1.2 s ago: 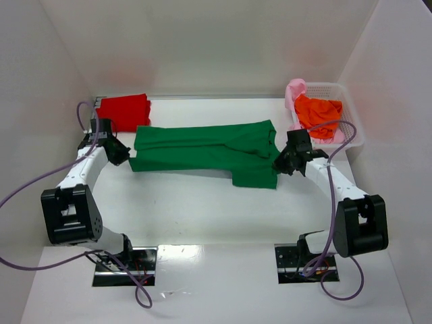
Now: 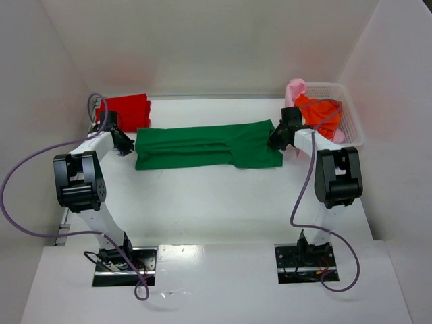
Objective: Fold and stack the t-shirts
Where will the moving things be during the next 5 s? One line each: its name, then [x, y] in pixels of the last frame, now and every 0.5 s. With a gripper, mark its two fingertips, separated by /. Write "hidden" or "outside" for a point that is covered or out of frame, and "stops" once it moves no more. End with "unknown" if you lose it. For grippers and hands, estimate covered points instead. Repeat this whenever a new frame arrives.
robot's left gripper: [130, 151]/[132, 150] [124, 148]/[137, 137] [166, 124]/[181, 119] [214, 152]/[228, 151] [224, 156]/[237, 154] [225, 157]/[238, 155] [227, 156]/[239, 154] stops
robot's right gripper: [269, 144]/[269, 144] [262, 134]/[270, 139] [269, 127]/[281, 134] [270, 145]/[281, 152] [267, 152]/[276, 158] [266, 157]/[270, 159] [269, 153]/[269, 153] [270, 143]/[275, 145] [271, 158]/[277, 161] [269, 159]/[277, 163] [269, 163]/[270, 163]

